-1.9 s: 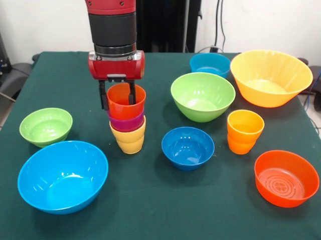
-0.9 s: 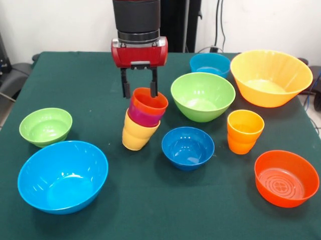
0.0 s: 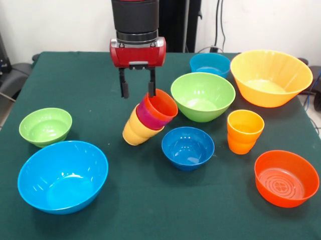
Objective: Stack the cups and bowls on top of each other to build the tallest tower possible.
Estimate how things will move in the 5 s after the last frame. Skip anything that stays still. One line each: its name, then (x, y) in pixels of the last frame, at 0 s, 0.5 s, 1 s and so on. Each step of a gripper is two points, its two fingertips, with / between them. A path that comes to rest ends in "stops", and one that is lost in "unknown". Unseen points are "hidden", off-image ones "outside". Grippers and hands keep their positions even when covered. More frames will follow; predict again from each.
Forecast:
red cup: (157, 107) (153, 103) (156, 104) (150, 103) (131, 104) (116, 108) (122, 112) (130, 116) (137, 118) (146, 115) (154, 110)
purple cup: (151, 116) (148, 112) (151, 112) (147, 111) (133, 112) (123, 115) (129, 118) (136, 122) (142, 125) (149, 122) (155, 119)
yellow cup: (142, 125) (142, 125) (143, 125) (141, 125) (136, 125) (134, 124) (138, 125) (143, 127) (148, 131) (152, 131) (155, 130)
gripper: (151, 96)/(131, 97) (145, 104)/(126, 104) (151, 112)/(133, 112) (146, 112)/(128, 111) (124, 113)/(105, 112) (115, 118)/(97, 116) (125, 124)/(106, 123) (132, 127)/(112, 126) (141, 125)/(121, 124) (149, 124)/(129, 124) (154, 122)/(135, 122)

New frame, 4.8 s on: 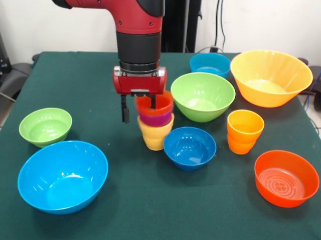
red cup: (155, 110) (152, 110) (150, 110) (155, 110) (157, 110) (156, 110) (153, 110) (136, 109) (120, 107) (117, 106) (116, 107)
purple cup: (155, 119) (153, 119) (151, 119) (156, 119) (157, 119) (157, 119) (153, 119) (136, 118) (121, 116) (118, 116) (117, 117)
yellow cup: (156, 130) (154, 130) (153, 130) (157, 131) (157, 131) (157, 131) (154, 131) (137, 130) (122, 128) (119, 127) (118, 128)
gripper: (151, 122)/(132, 122) (155, 121)/(137, 121) (155, 121)/(136, 121) (151, 121)/(137, 121) (144, 121)/(144, 121) (144, 121)/(143, 121) (142, 121)/(142, 121) (128, 120)/(128, 120) (108, 117)/(108, 117) (106, 117)/(105, 117) (108, 117)/(104, 117)

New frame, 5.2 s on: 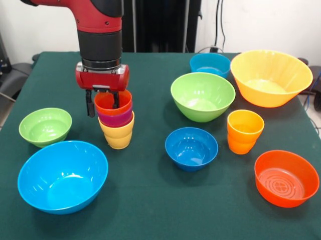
gripper: (115, 118)/(97, 116) (115, 118)/(97, 116) (105, 107)/(86, 105) (98, 87)/(77, 85) (113, 66)/(92, 64) (158, 58)/(136, 57) (208, 63)/(184, 62) (229, 91)/(204, 88) (231, 118)/(207, 113) (233, 126)/(210, 121) (234, 112)/(214, 107)

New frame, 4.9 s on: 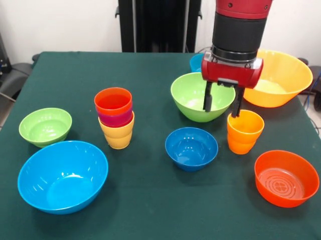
orange cup: (245, 131) (245, 131) (245, 131) (240, 129) (231, 129) (229, 131) (235, 134) (242, 137) (246, 133) (244, 111) (218, 87)
gripper: (232, 117)/(212, 113) (239, 108)/(219, 104) (246, 120)/(227, 117) (230, 122)/(212, 118) (218, 131)/(200, 126) (220, 137)/(202, 133) (231, 140)/(213, 137) (228, 139)/(228, 139) (229, 135)/(229, 135) (229, 111)/(229, 111) (207, 84)/(207, 84)

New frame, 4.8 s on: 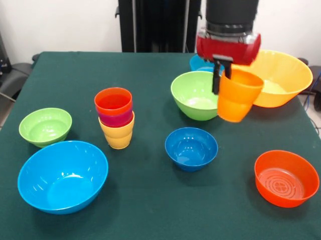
orange cup: (239, 95) (187, 75) (143, 69) (132, 70) (138, 70) (138, 71) (136, 74) (132, 78) (127, 79) stops
gripper: (221, 94)/(221, 94) (173, 73)/(173, 73) (128, 70)/(128, 70) (118, 71)/(118, 71) (126, 72)/(126, 72) (127, 73)/(127, 73) (124, 75)/(124, 75) (124, 81)/(124, 81) (116, 81)/(116, 81) (117, 82)/(117, 82) (118, 80)/(118, 80)

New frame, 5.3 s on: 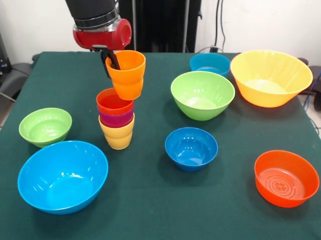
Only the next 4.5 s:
orange cup: (126, 74) (124, 75) (117, 81) (114, 89) (113, 90) (107, 86) (109, 86) (111, 86) (113, 86) (116, 86)
gripper: (117, 78)/(117, 78) (114, 79)/(114, 79) (105, 88)/(105, 88) (105, 94)/(105, 94) (101, 94)/(101, 94) (98, 90)/(98, 90) (99, 90)/(99, 90) (102, 90)/(102, 90) (103, 90)/(103, 90) (107, 90)/(107, 90)

